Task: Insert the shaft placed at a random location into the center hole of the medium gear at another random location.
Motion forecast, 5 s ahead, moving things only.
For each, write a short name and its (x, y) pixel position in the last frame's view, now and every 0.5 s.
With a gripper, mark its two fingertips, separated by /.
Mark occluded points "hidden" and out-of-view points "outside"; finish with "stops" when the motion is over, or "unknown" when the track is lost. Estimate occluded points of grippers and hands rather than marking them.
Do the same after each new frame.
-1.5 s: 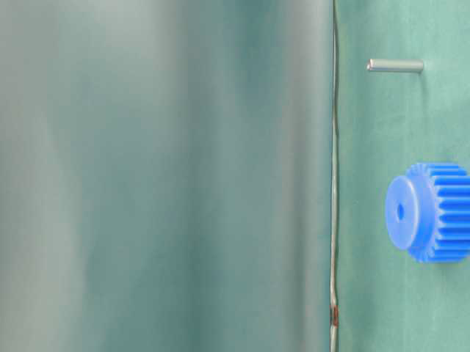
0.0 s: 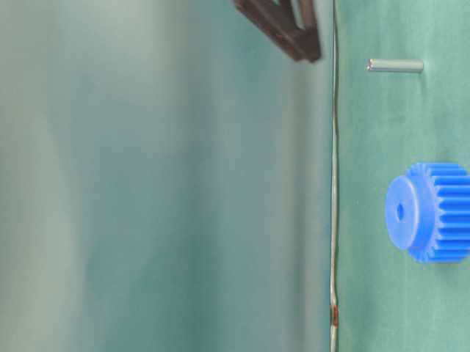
metal shaft: (395, 66) (395, 66) (395, 66) (396, 66) (352, 68) (304, 81) (316, 126) (333, 203) (348, 225) (369, 225) (352, 222)
black robot gripper: (316, 59)/(300, 58) (347, 65)/(330, 62) (377, 72)/(360, 66) (375, 70)/(370, 67) (329, 70)/(324, 67) (281, 85)/(278, 81) (291, 130)/(288, 126) (306, 207)/(303, 203) (321, 229)/(317, 225) (342, 230)/(338, 225) (324, 226)/(320, 222)

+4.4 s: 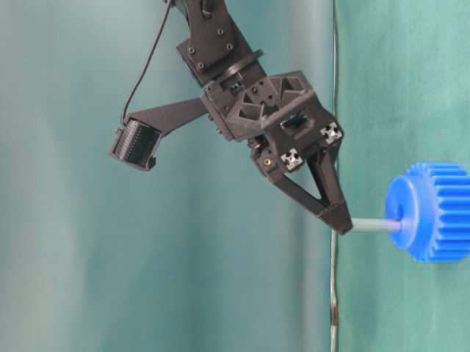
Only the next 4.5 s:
metal shaft: (374, 225) (352, 224) (355, 214) (396, 213) (413, 212) (416, 211) stops
black robot gripper: (347, 230)/(342, 226) (323, 228)/(320, 224) (327, 219)/(322, 214) (369, 219)/(364, 214) (388, 217)/(382, 213) (394, 218)/(388, 213) (403, 221)/(388, 211) (388, 221)/(361, 204) (329, 209)/(311, 195) (282, 200)/(270, 187)

